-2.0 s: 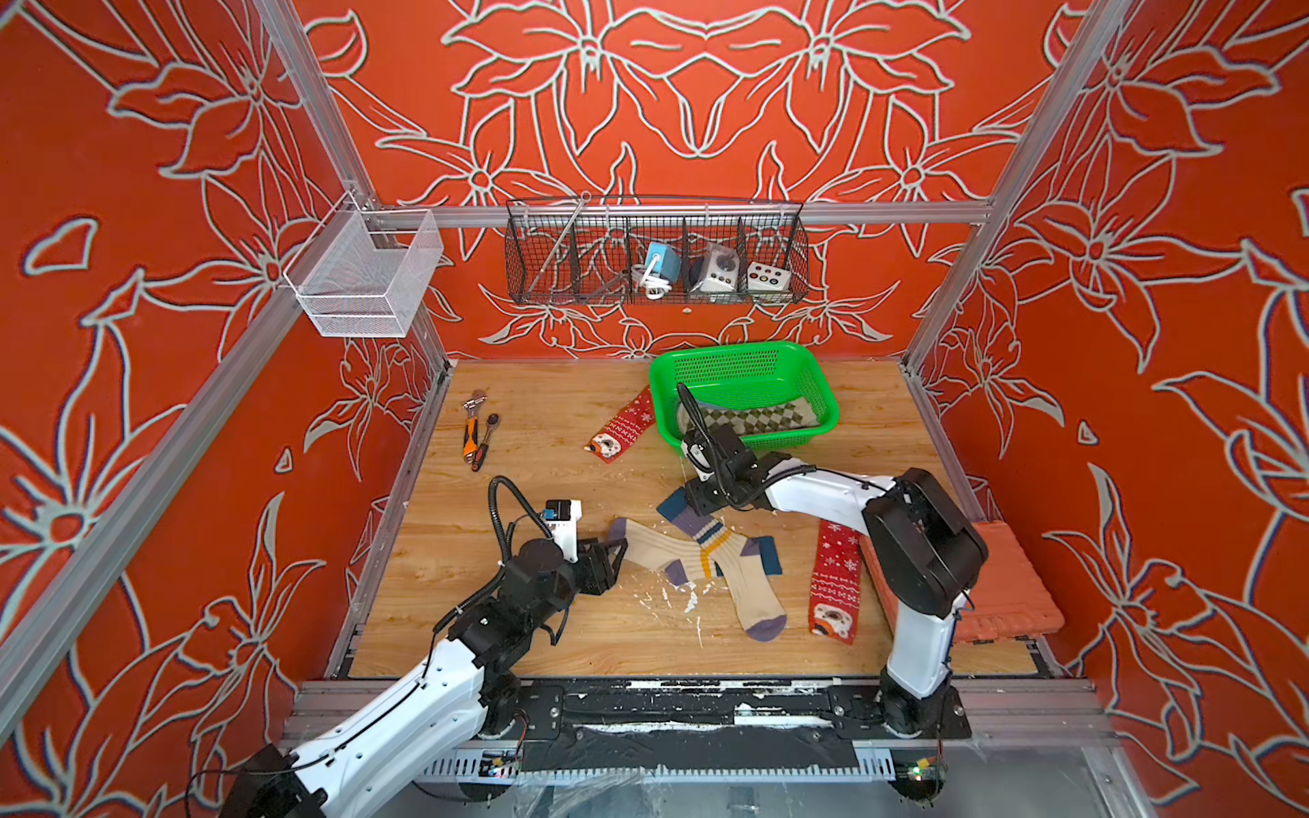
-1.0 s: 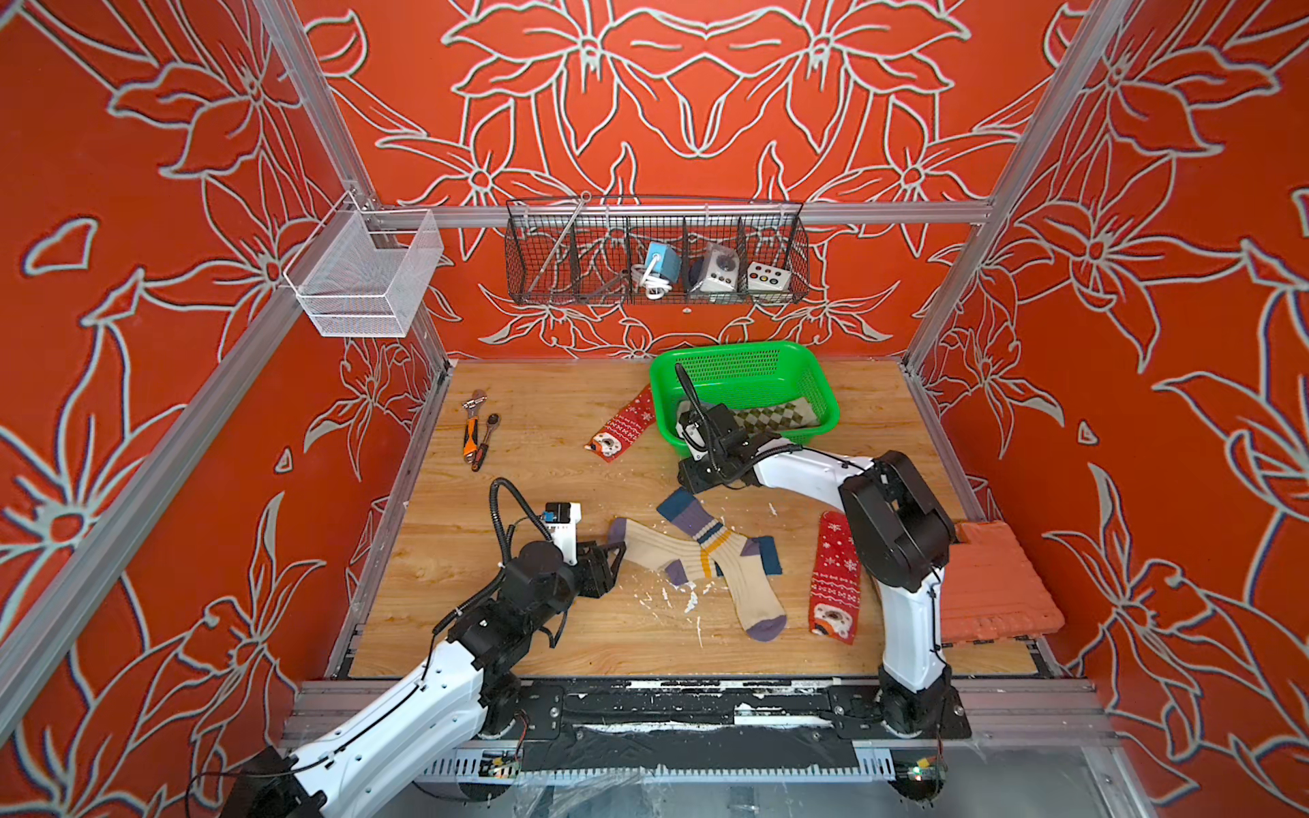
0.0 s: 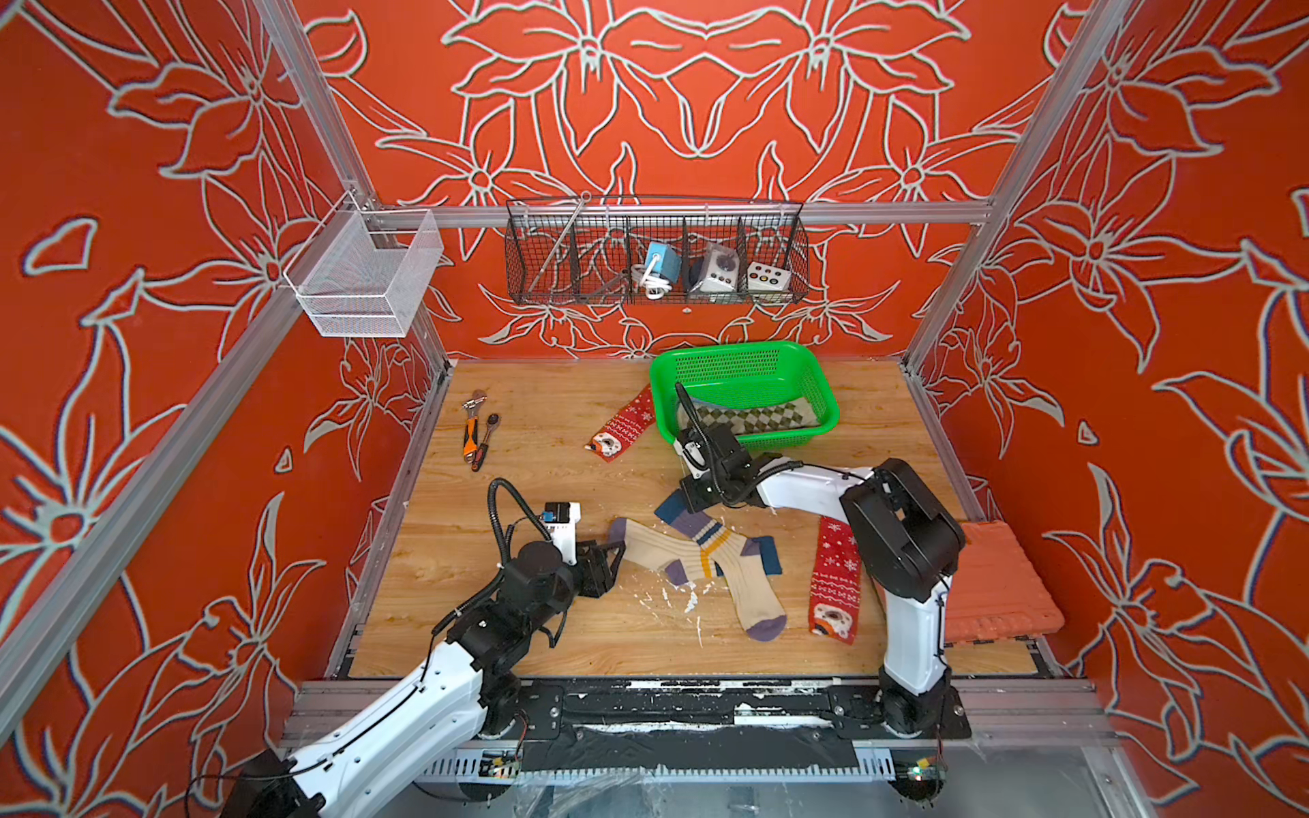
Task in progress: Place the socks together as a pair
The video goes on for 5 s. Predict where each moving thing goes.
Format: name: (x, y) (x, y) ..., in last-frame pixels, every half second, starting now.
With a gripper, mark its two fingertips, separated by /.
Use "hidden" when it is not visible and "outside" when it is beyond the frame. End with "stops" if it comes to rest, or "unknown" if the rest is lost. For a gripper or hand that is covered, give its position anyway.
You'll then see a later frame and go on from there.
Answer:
beige striped sock: (728, 562) (727, 551) (713, 520) (708, 500) (706, 483) (720, 480) (736, 488) (733, 501) (720, 517) (710, 537) (706, 531)
robot's left gripper: (597, 544)/(623, 545) (597, 543)/(622, 544) (597, 542)/(622, 544) (597, 542)/(622, 543) (633, 545)/(659, 548) (678, 538)/(700, 544) (696, 528)/(697, 529) (662, 501)/(663, 501) (642, 509)/(643, 509) (637, 519)/(638, 519) (634, 523)/(634, 523)
robot's right gripper: (682, 494)/(684, 494) (688, 481)/(688, 481) (693, 448)/(693, 448) (676, 431)/(677, 431) (716, 424)/(716, 424) (748, 424)/(748, 423) (779, 442)/(779, 442) (792, 482)/(792, 482) (792, 497)/(792, 497) (781, 518)/(781, 518) (788, 521)/(788, 521)

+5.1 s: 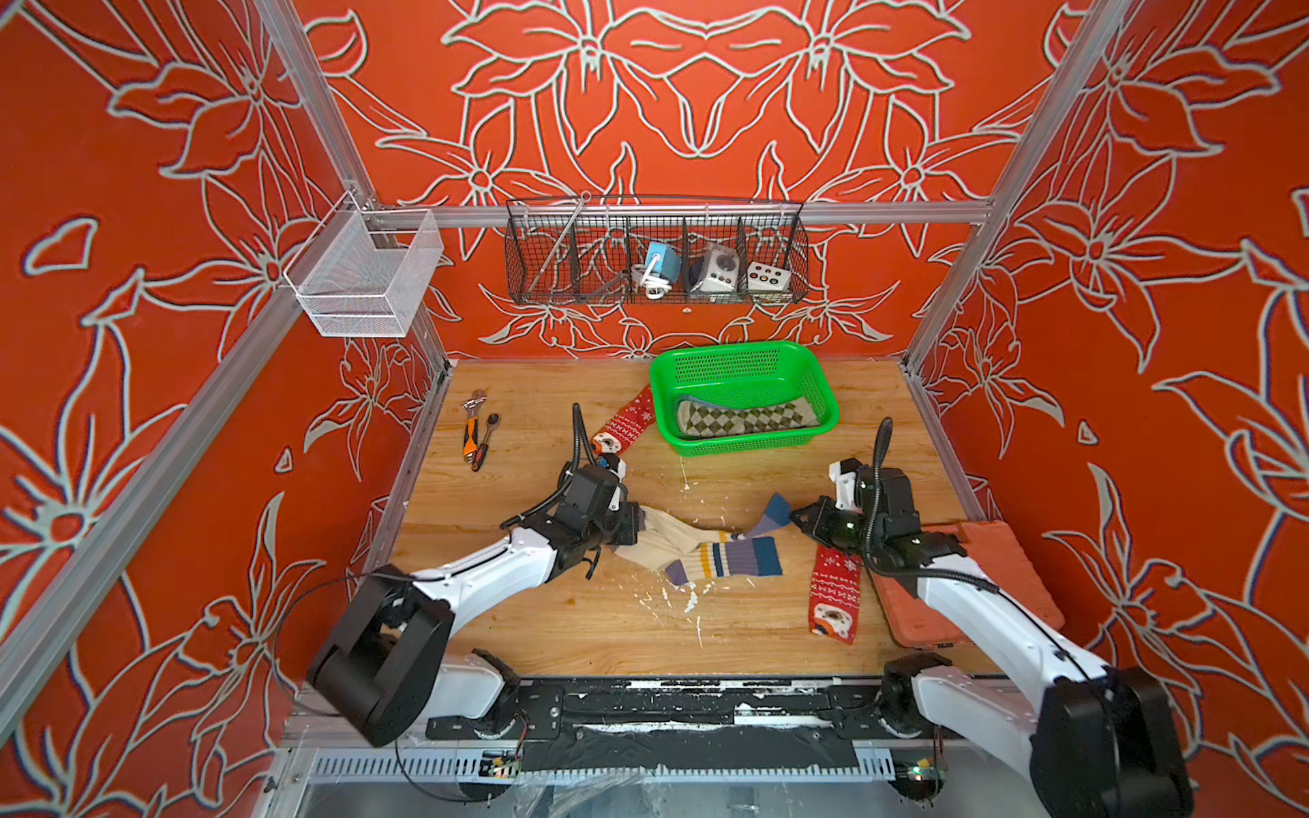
beige striped sock: (706, 528) (709, 505) (710, 501) (710, 501) (706, 506) (699, 517) stops
robot's left gripper: (635, 516)/(635, 516) (635, 489)/(641, 489) (616, 491)/(645, 493) (632, 491)/(644, 492) (635, 500)/(635, 500) (617, 517)/(618, 517) (594, 523)/(618, 521) (608, 541)/(621, 540) (617, 548)/(618, 548) (605, 549)/(624, 548) (604, 565)/(628, 562)
robot's right gripper: (792, 515)/(792, 516) (787, 505)/(797, 512) (785, 496)/(798, 502) (782, 502)/(795, 507) (779, 509)/(780, 510) (771, 525)/(772, 525) (771, 534)/(785, 536) (777, 557)/(794, 559) (776, 574)/(777, 574) (781, 567)/(787, 567) (777, 576)/(795, 577)

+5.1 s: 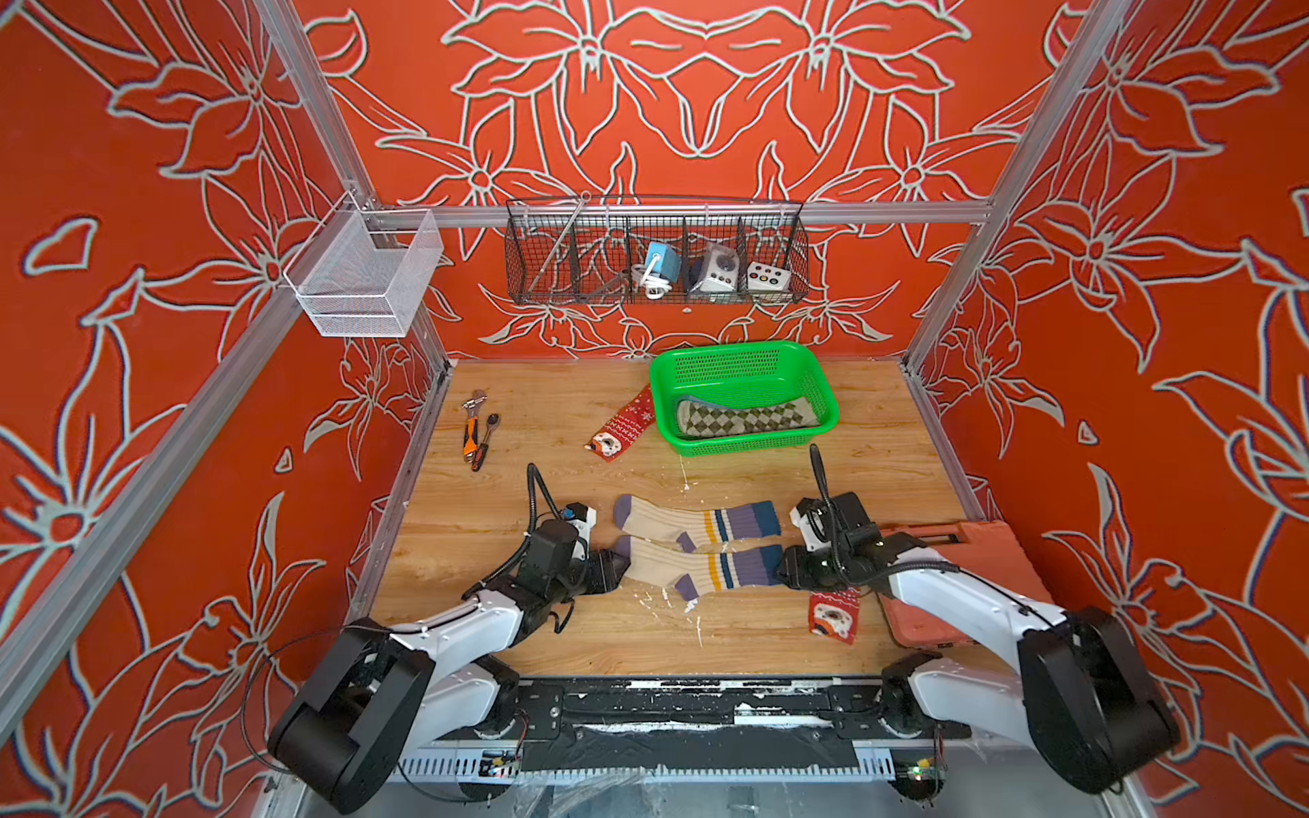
beige striped sock: (700, 569) (701, 564) (708, 515) (705, 513) (703, 514) (701, 518) stops
robot's left gripper: (610, 565)/(629, 563) (628, 565)/(629, 565) (641, 499)/(642, 499) (639, 497)/(640, 497) (637, 503)/(637, 503) (625, 517)/(625, 517) (625, 517)/(626, 517) (623, 515)/(623, 514) (623, 515)/(623, 515) (606, 521)/(630, 517) (621, 521)/(627, 520)
robot's right gripper: (775, 574)/(792, 576) (780, 567)/(781, 567) (778, 518)/(779, 518) (770, 501)/(771, 501) (769, 506)/(770, 506) (770, 506)/(771, 507) (772, 519)/(773, 519) (771, 518)/(772, 518) (771, 523)/(772, 523) (768, 531)/(785, 533) (762, 532)/(773, 534)

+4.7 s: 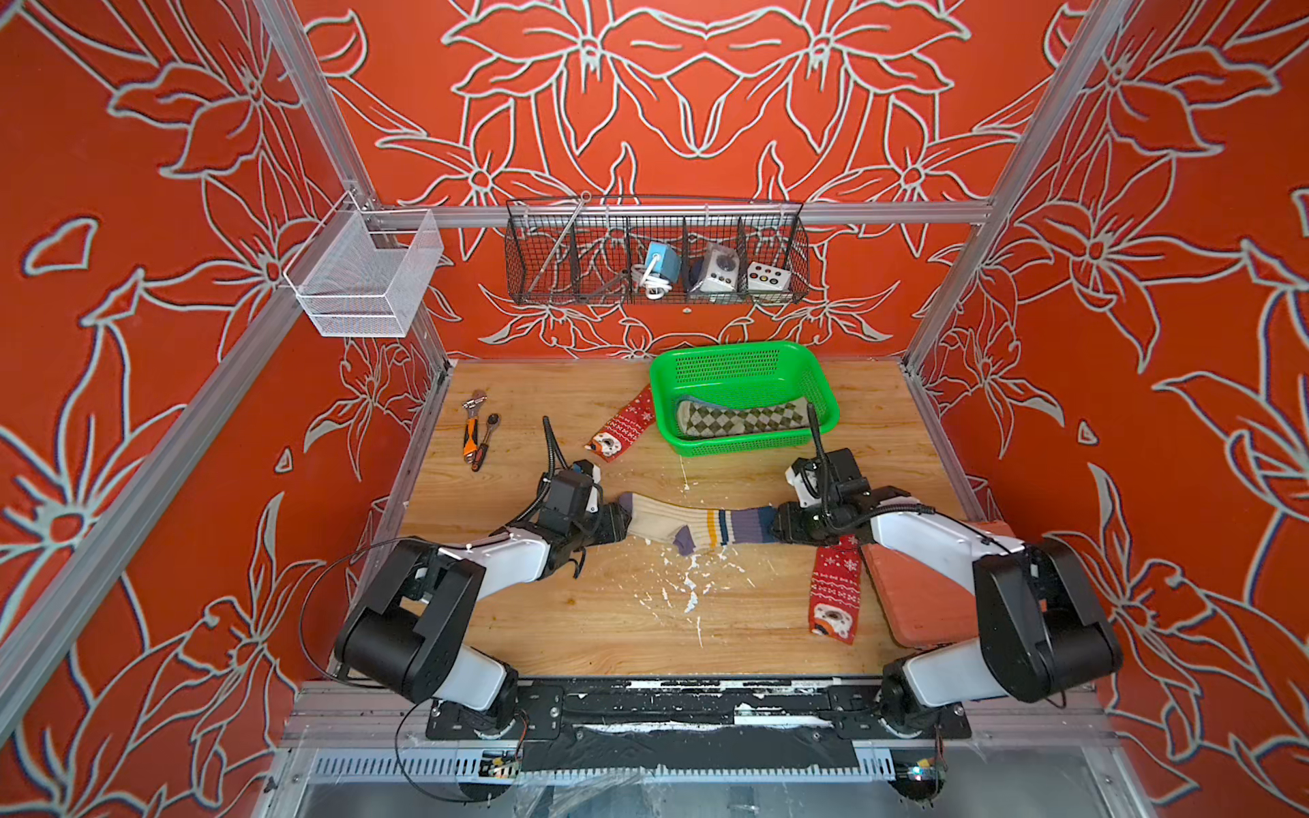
beige striped sock: (695, 521) (695, 521) (708, 470) (723, 428) (738, 416) stops
beige striped sock: (700, 526) (700, 526) (709, 470) (723, 428) (738, 416) stops
red Christmas sock: (834, 577) (834, 577) (834, 577) (834, 577) (834, 577) (834, 577) (834, 577) (834, 577) (832, 576) (822, 570) (742, 565)
robot's left gripper: (606, 521)/(630, 517) (625, 521)/(626, 520) (636, 479)/(636, 479) (670, 385)/(671, 385) (684, 398)/(685, 398) (682, 397)/(704, 397) (677, 429)/(710, 433) (660, 529)/(692, 541) (629, 536)/(664, 547) (626, 532)/(662, 543) (619, 530)/(654, 539)
robot's right gripper: (768, 530)/(787, 532) (764, 533)/(766, 534) (769, 482)/(771, 482) (786, 372)/(787, 373) (793, 387)/(794, 388) (802, 383)/(814, 388) (825, 443)/(841, 447) (832, 517)/(847, 520) (821, 529)/(837, 532) (807, 532)/(814, 533) (717, 532)/(718, 532)

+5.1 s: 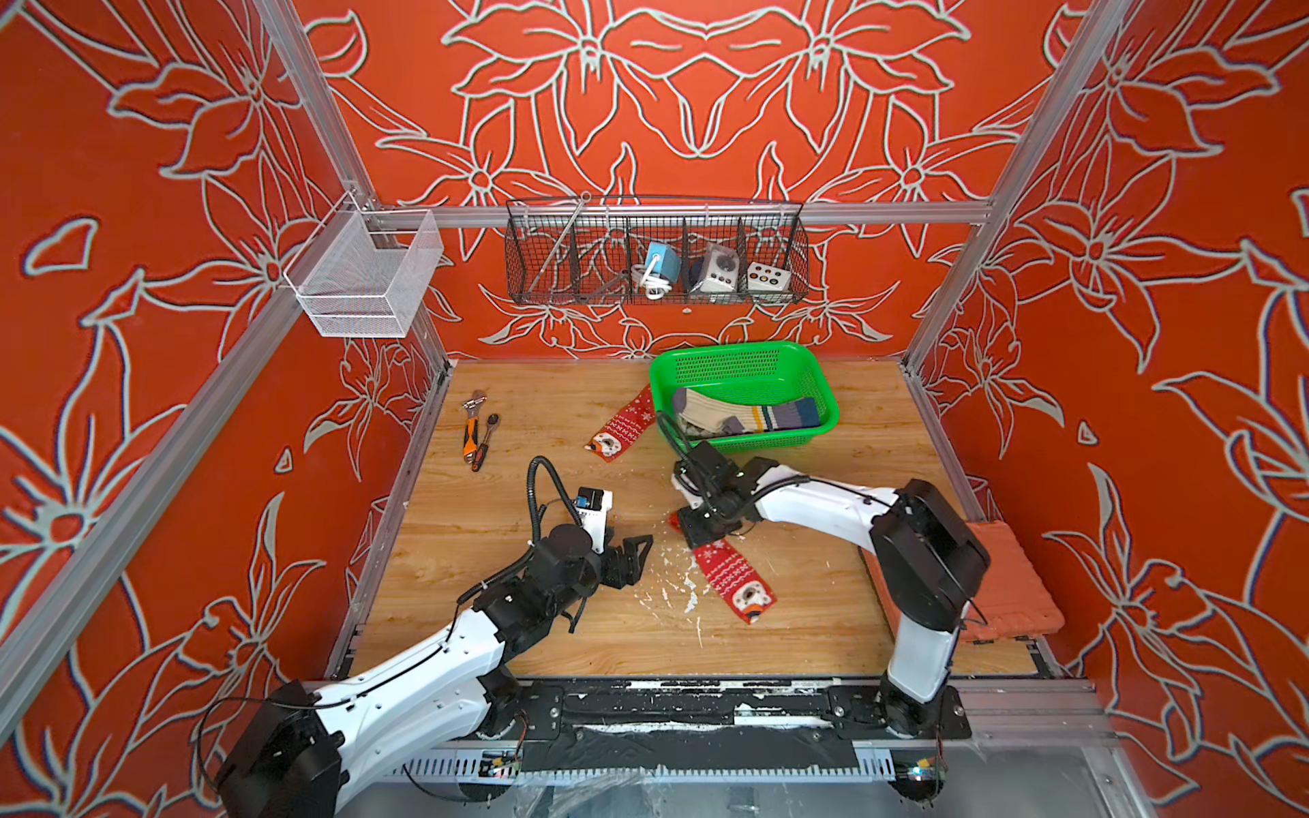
red Christmas sock: (722, 564) (693, 587) (695, 587) (695, 588) (691, 587) stops
red Christmas sock: (624, 423) (624, 423) (624, 423) (624, 423) (624, 423) (624, 423) (625, 423) (626, 423) (627, 439) (628, 464) (634, 476)
robot's left gripper: (615, 531)/(650, 539) (606, 539)/(639, 541) (623, 558)/(650, 559) (637, 563)/(638, 564) (619, 580)/(632, 580) (604, 539)/(634, 535) (593, 482)/(617, 472) (583, 450)/(603, 441) (592, 447)/(593, 446) (596, 502)/(597, 502) (611, 513)/(611, 513)
robot's right gripper: (690, 537)/(690, 537) (672, 578)/(687, 569) (750, 593)/(769, 590) (752, 599)/(752, 599) (745, 573)/(745, 573) (735, 567)/(735, 567) (751, 545)/(763, 540) (761, 541)/(774, 537) (760, 540)/(772, 536) (762, 536)/(773, 532) (743, 527)/(755, 524)

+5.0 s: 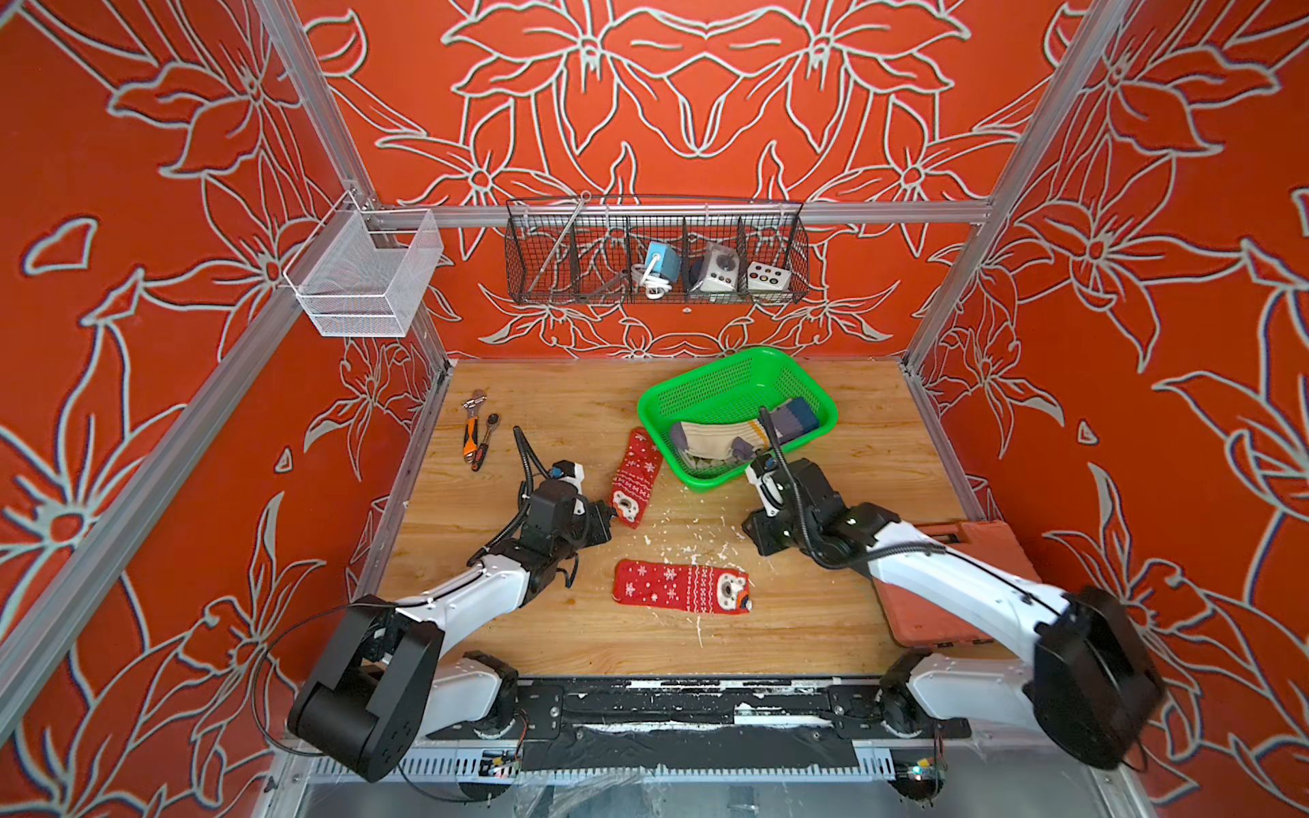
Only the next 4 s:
beige striped sock: (742, 434) (738, 431) (722, 421) stops
beige striped sock: (742, 434) (738, 431) (722, 421) stops
red Christmas sock: (634, 476) (634, 481) (632, 489) (638, 497) (643, 500) (648, 504) (652, 507) (649, 505) (658, 515)
green plastic basket: (736, 415) (732, 413) (718, 403) stops
brown argyle socks: (742, 442) (738, 440) (722, 429) stops
robot's left gripper: (611, 513)/(611, 513) (609, 517)/(610, 516) (613, 532)/(614, 532) (637, 541)/(638, 541) (695, 534)/(712, 535) (632, 464)/(653, 458) (629, 449)/(644, 443) (639, 427)/(644, 426) (637, 414)/(638, 413)
robot's right gripper: (743, 527)/(755, 524) (702, 489)/(713, 486) (668, 465)/(678, 462) (658, 456)/(668, 453) (682, 459)/(696, 454) (728, 532)/(742, 528) (691, 550)/(707, 547) (675, 548)/(683, 547) (679, 541)/(679, 541)

